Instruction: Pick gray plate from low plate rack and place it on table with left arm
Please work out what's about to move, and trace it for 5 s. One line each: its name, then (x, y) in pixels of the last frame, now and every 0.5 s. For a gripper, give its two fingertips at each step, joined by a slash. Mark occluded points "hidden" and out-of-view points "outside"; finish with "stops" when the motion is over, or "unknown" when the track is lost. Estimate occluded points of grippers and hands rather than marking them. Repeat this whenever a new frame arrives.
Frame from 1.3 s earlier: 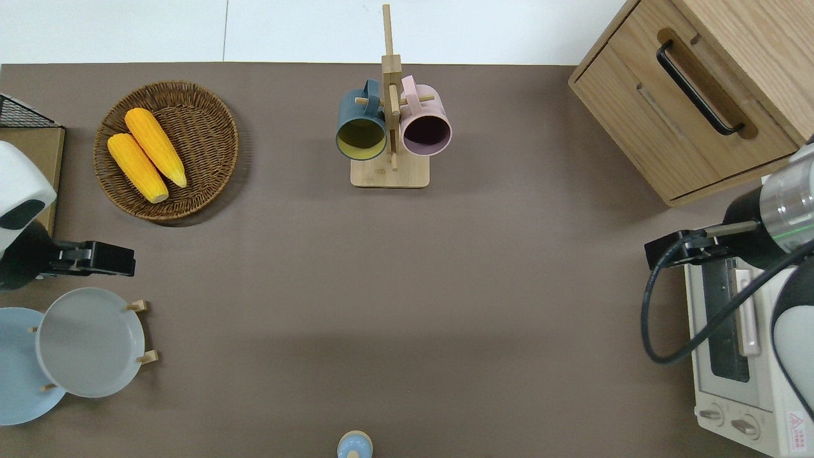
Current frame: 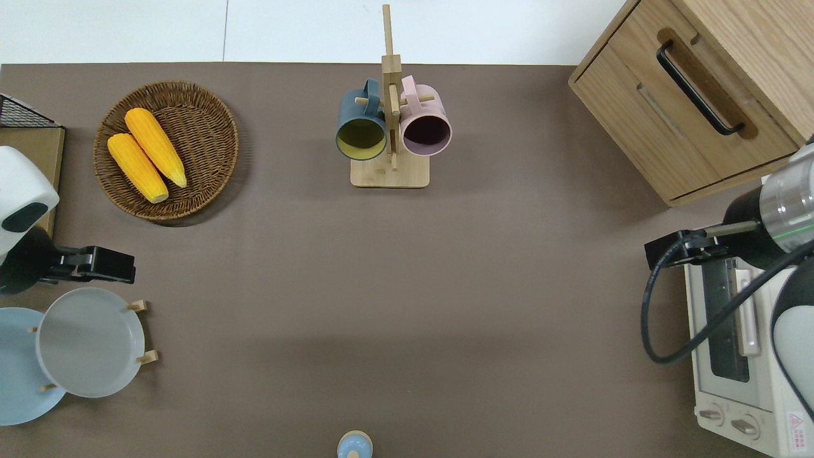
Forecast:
gray plate: (90, 342) (90, 342) (90, 342) (90, 342) (90, 342) (90, 342) (90, 342) (90, 342) (90, 341) (74, 342) (59, 341)
left gripper: (134, 270)/(135, 271) (135, 294)/(136, 294) (128, 318)/(129, 318) (98, 329)/(100, 329) (72, 330)/(76, 330) (73, 331)/(76, 331) (83, 333)/(83, 334) (86, 336)/(81, 337) (76, 335)/(72, 336) (56, 333)/(54, 335) (38, 331)/(37, 332)

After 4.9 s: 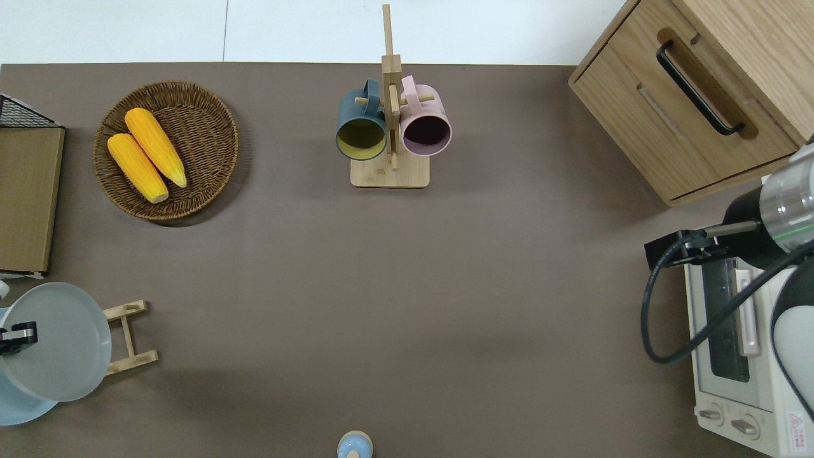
gray plate: (55, 342) (87, 334) (129, 325) (193, 317) (217, 322) (237, 326) (247, 328) (254, 327) (261, 326) stops
left gripper: (36, 332)/(34, 333) (57, 325)/(56, 327) (89, 319)/(90, 320) (156, 312)/(157, 312) (182, 317)/(183, 317) (203, 322)/(204, 322) (215, 325)/(216, 325) (215, 323)/(217, 323) (212, 318)/(216, 318) (185, 303)/(188, 304) (153, 288)/(155, 289)

